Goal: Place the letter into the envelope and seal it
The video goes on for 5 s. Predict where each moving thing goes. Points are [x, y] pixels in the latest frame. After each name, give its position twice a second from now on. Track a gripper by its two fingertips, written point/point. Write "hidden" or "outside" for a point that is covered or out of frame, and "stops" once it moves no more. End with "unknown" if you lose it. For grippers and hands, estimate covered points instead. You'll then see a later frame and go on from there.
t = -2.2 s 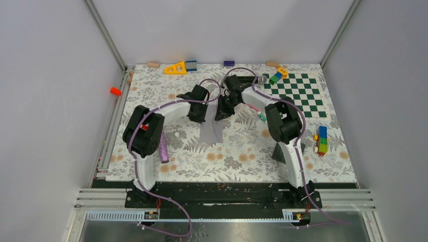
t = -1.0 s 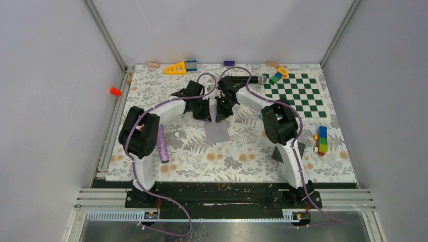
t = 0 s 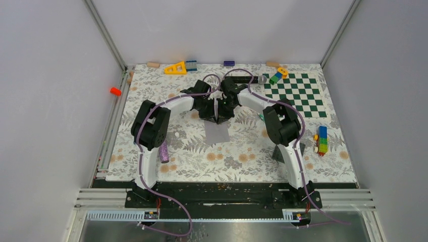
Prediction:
robot's right gripper: [218, 123]/[218, 123] [219, 127]/[219, 127] [219, 129]/[219, 129] [219, 130]/[219, 130] [218, 128]/[218, 128] [218, 128]/[218, 128] [222, 133]/[222, 133] [225, 121]/[225, 121] stops

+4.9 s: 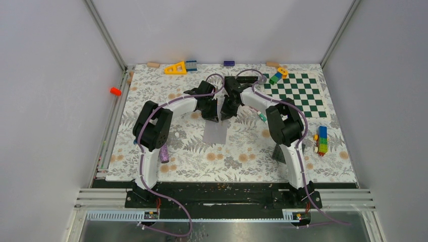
robot's left gripper: [218, 121]/[218, 121] [218, 123]/[218, 123] [219, 121]/[219, 121] [219, 118]/[220, 118] [218, 118]/[218, 118] [219, 118]/[219, 118] [221, 116]/[221, 116] [221, 110]/[221, 110] [218, 121]/[219, 121] stops
robot's right gripper: [222, 119]/[222, 119] [224, 118]/[224, 118] [223, 119]/[223, 119] [223, 118]/[223, 118] [223, 118]/[223, 118] [221, 118]/[221, 118] [226, 127]/[226, 127] [231, 117]/[231, 117] [225, 111]/[225, 111] [225, 116]/[225, 116] [227, 119]/[227, 119]

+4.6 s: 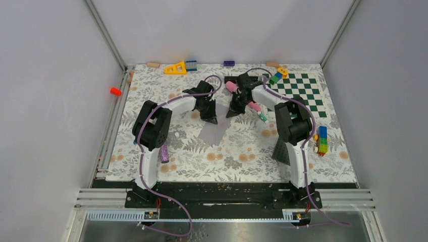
robot's left gripper: [216, 123]/[217, 123] [217, 122]/[217, 122] [210, 114]/[210, 114] [212, 121]/[212, 121] stops
robot's right gripper: [227, 117]/[227, 117] [227, 120]/[227, 120] [221, 120]/[221, 120] [219, 120]/[219, 120] [220, 126]/[220, 126] [216, 130]/[216, 130] [217, 125]/[217, 125] [221, 126]/[221, 126] [218, 129]/[218, 129] [217, 133]/[217, 133] [221, 129]/[221, 129]

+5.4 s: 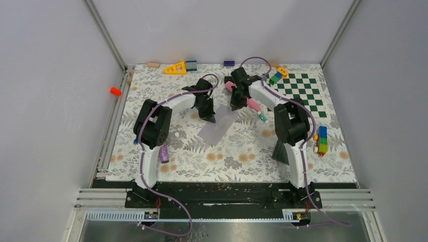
robot's right gripper: [233, 110]/[233, 110] [233, 117]/[233, 117] [227, 119]/[227, 119] [221, 123]/[221, 123] [218, 126]/[218, 126] [218, 132]/[218, 132] [218, 133]/[218, 133] [226, 122]/[226, 122] [226, 118]/[226, 118] [222, 127]/[222, 127] [219, 133]/[219, 133]

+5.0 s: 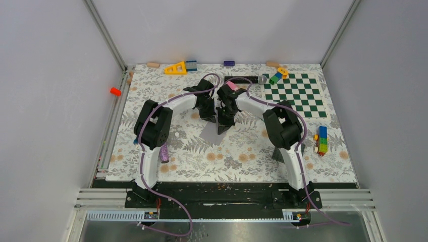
robot's left gripper: [215, 122]/[215, 122] [210, 120]/[220, 119] [198, 131]/[209, 130] [209, 136]/[219, 136] [217, 142]/[227, 142] [230, 137]/[240, 138] [235, 130]/[246, 131] [220, 130]/[230, 131] [202, 117]/[210, 117] [201, 118]/[209, 118] [199, 116]/[207, 116]
robot's right gripper: [219, 133]/[219, 133] [230, 106]/[234, 107] [234, 109]/[242, 108] [232, 116]/[245, 117] [231, 111]/[244, 114] [252, 86]/[264, 90] [266, 90]/[279, 95] [272, 109]/[285, 106] [264, 121]/[273, 116] [264, 121]/[269, 117] [263, 120]/[268, 116]

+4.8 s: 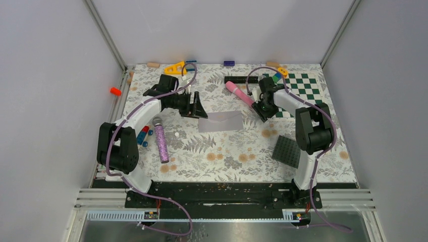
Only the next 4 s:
green and white glue stick: hidden [262, 116] [262, 116] [262, 116] [262, 116] [262, 116] hidden hidden [253, 113]
robot's left gripper: [199, 117]/[207, 116] [198, 116]/[206, 115] [197, 114]/[205, 114] [196, 113]/[204, 112] [195, 112]/[202, 112] [192, 110]/[200, 109] [187, 108]/[194, 106] stops
robot's right gripper: [264, 121]/[269, 117] [261, 119]/[266, 115] [261, 122]/[266, 118] [260, 123]/[265, 120] [258, 122]/[265, 119] [256, 120]/[265, 120] [257, 124]/[263, 124] [261, 121]/[264, 121] [255, 120]/[258, 120]

